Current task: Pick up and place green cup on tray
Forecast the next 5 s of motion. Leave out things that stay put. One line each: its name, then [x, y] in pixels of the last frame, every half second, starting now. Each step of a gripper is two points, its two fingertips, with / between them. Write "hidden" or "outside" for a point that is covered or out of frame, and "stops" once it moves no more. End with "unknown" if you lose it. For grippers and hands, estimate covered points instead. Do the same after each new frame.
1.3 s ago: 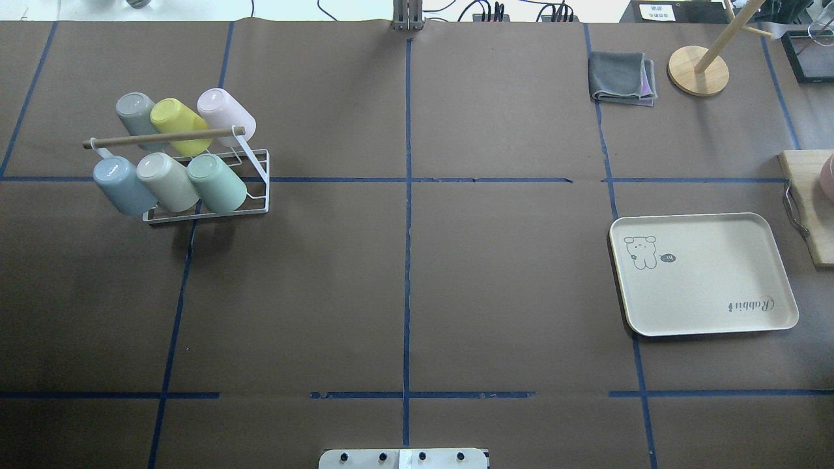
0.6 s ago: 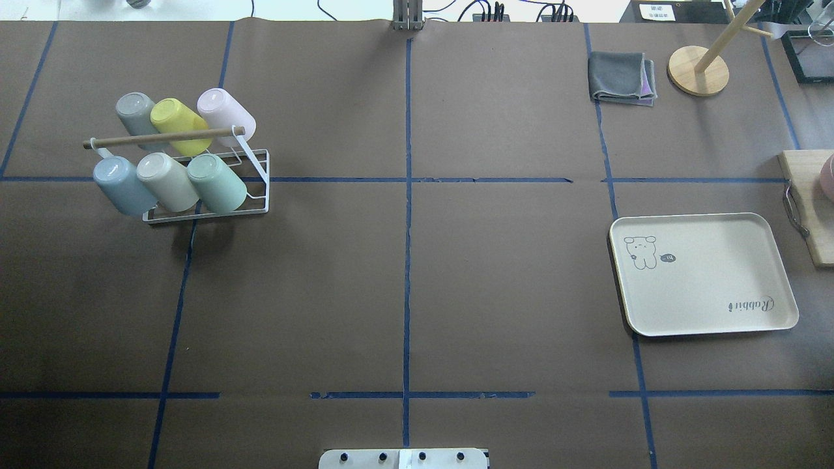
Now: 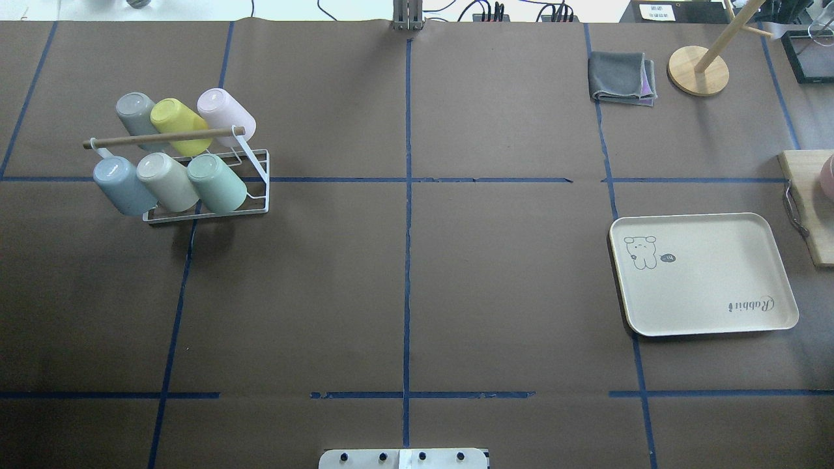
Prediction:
cream rabbit tray: [702, 274] [702, 274] [702, 274] [702, 274] [701, 274] [699, 274] [699, 281] [684, 271] [635, 229] [532, 198] [465, 214]
robot's right gripper: outside [821, 231]/outside [791, 250]/[824, 250] [776, 259]/[804, 258] [768, 265]/[794, 263] [764, 268]/[783, 266] [772, 268]/[774, 268] [763, 264]/[765, 264] [716, 229]/[718, 230] [612, 198]/[614, 198] [525, 202]/[527, 202]

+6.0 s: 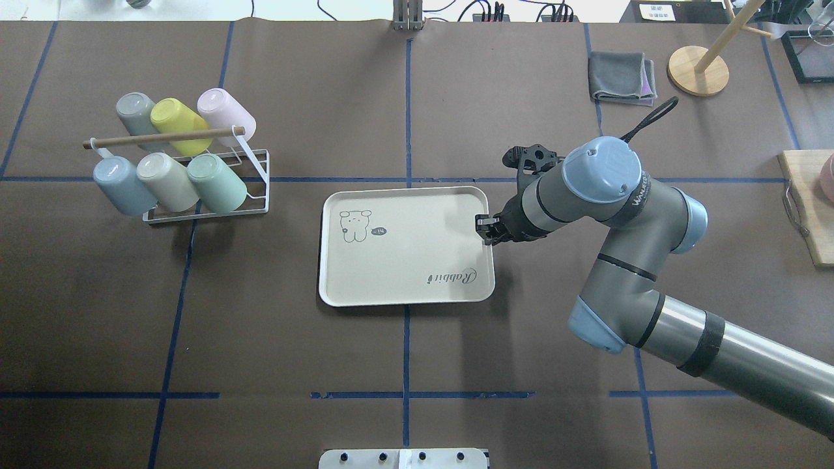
robot's left gripper: outside outside outside outside outside outside outside outside/[13, 103] [37, 92]/[93, 102] [120, 131]/[177, 140] [148, 142]/[204, 150]
robot's right gripper: [487, 240]/[490, 240] [487, 245]/[490, 245] [485, 246]/[493, 246] [472, 233]/[511, 237] [517, 188]/[565, 190] [611, 147]/[660, 136] [737, 133]/[784, 115] [810, 150]/outside [815, 154]/outside stops

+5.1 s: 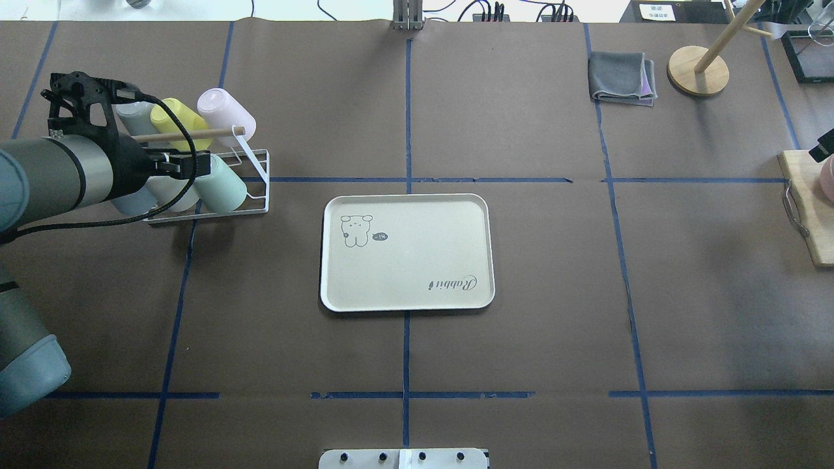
robot's left gripper: [149, 148]/[206, 156] [158, 159]/[215, 168] [170, 162]/[227, 173] [165, 161]/[223, 171] [164, 156]/[223, 166] [172, 156]/[230, 167] [179, 158]/[235, 176] [179, 159]/[230, 192] [178, 154]/[217, 202] [199, 149]/[222, 202] [217, 134]/[235, 188]

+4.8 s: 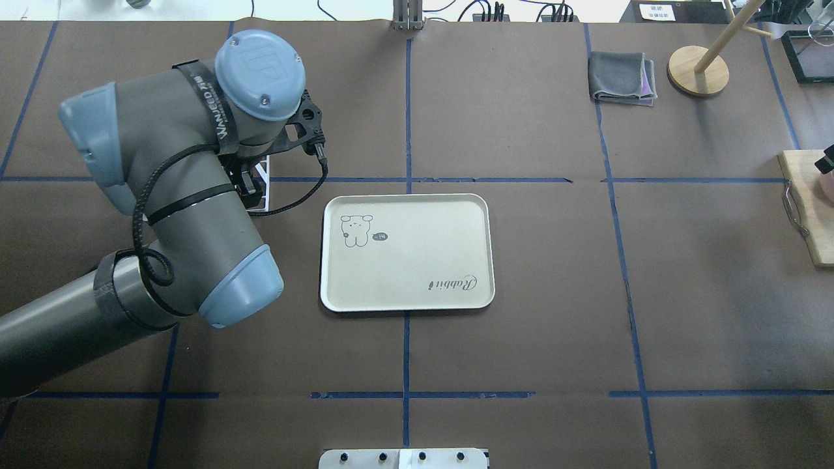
robot's left gripper: [216, 140]/[235, 194] [214, 127]/[229, 182] [233, 140]/[238, 196] [237, 144]/[230, 198] [224, 151]/[214, 203] [224, 157]/[214, 208] [228, 160]/[218, 210] [223, 166]/[213, 215] [225, 170]/[214, 218] [225, 171]/[216, 217] [223, 174]/[217, 212]
robot's right gripper: [821, 168]/outside [823, 173]/outside [825, 175]/outside [828, 180]/outside [827, 184]/outside [827, 189]/outside [829, 191]/outside stops

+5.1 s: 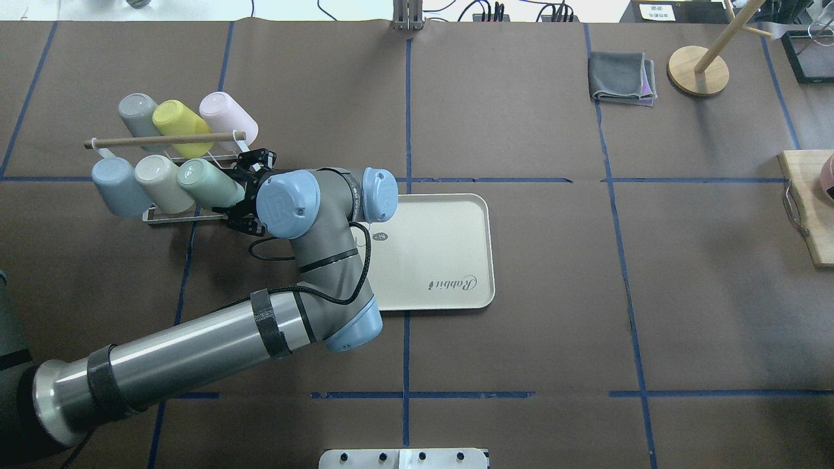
green cup: [211, 184] [209, 180] [202, 174] [192, 161] [171, 135] [156, 120] hidden hidden hidden [399, 149] [393, 129]
robot's left gripper: [223, 175]/[217, 210] [222, 172]/[217, 206] [215, 167]/[209, 201] [207, 153]/[201, 190] [200, 123]/[193, 163] [214, 112]/[212, 156] [271, 128]/[274, 169] [318, 137]/[327, 177] [367, 138]/[381, 175] [400, 131]/[419, 163] [396, 107]/[419, 134]

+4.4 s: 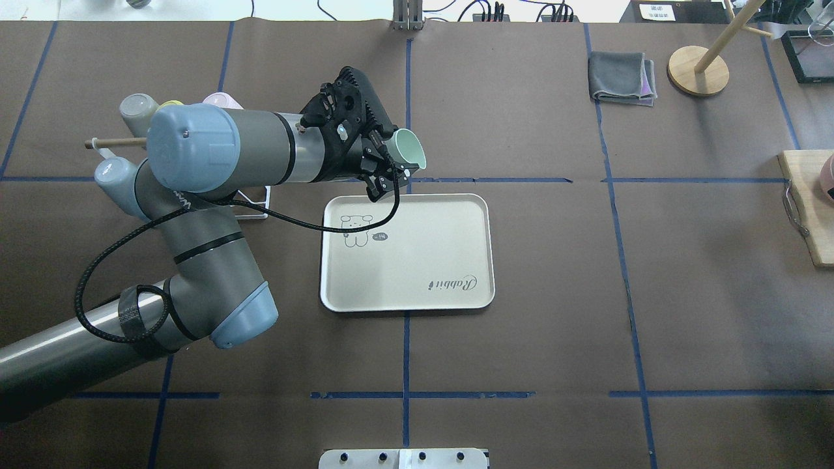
green cup: [400, 154] [394, 133] [390, 129] [390, 163] [390, 197] [394, 209] [403, 209] [401, 212] [396, 217] [388, 225] [382, 232]
robot's left gripper: [396, 133]/[414, 166] [400, 112]/[422, 141] [366, 103]/[390, 127] [368, 141]/[394, 162] [378, 184]/[406, 203] [379, 197]/[407, 213] [390, 196]/[419, 210] [388, 200]/[417, 214] [384, 203]/[416, 220] [374, 213]/[407, 231] [372, 215]/[411, 238]

